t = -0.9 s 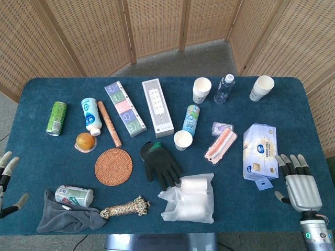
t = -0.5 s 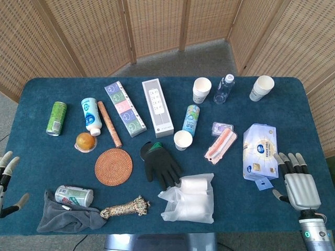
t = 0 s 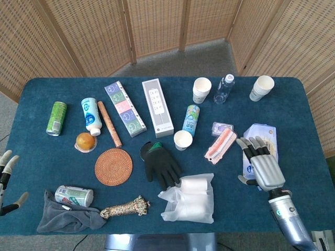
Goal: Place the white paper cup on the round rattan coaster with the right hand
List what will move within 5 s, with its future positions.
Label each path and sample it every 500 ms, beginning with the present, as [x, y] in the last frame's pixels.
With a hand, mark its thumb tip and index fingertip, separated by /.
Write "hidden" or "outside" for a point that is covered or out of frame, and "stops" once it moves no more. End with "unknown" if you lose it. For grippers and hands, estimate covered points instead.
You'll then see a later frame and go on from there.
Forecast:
white paper cup: [183, 140] [183, 140] [183, 140] [183, 140] [184, 142] [181, 143] [167, 142] [154, 141] [142, 143] [131, 156] [116, 168]
right robot hand: [239, 177]/[237, 140] [209, 167]/[204, 132] [194, 158]/[189, 125] [187, 153]/[184, 121] [183, 152]/[181, 131] [181, 153]/[178, 131] [168, 152]/[165, 129] [156, 151]/[152, 128] [145, 152]/[140, 130] [134, 165]/[128, 143] [120, 178]/[111, 156]

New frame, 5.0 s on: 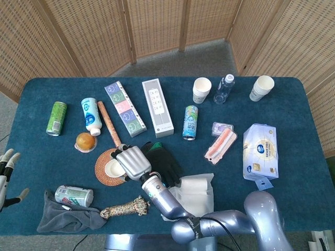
white paper cup: [116, 168] [111, 169] [110, 168] [105, 166] [107, 164] stops
left robot hand: [28, 189]/[19, 154] [27, 189]/[19, 153] [27, 189]/[18, 154] [25, 188]/[15, 153] [24, 188]/[13, 152] [24, 189]/[13, 153] [27, 189]/[17, 153] [31, 191]/[23, 155] [33, 192]/[26, 156] [35, 193]/[28, 157] [36, 193]/[30, 157]
right robot hand: [120, 178]/[111, 156] [116, 178]/[107, 157] [113, 177]/[104, 156] [108, 175]/[100, 154] [109, 174]/[96, 146] [114, 171]/[98, 140] [131, 157]/[115, 123] [162, 140]/[153, 104] [219, 125]/[219, 88] [260, 137]/[263, 101] [277, 156]/[284, 120]

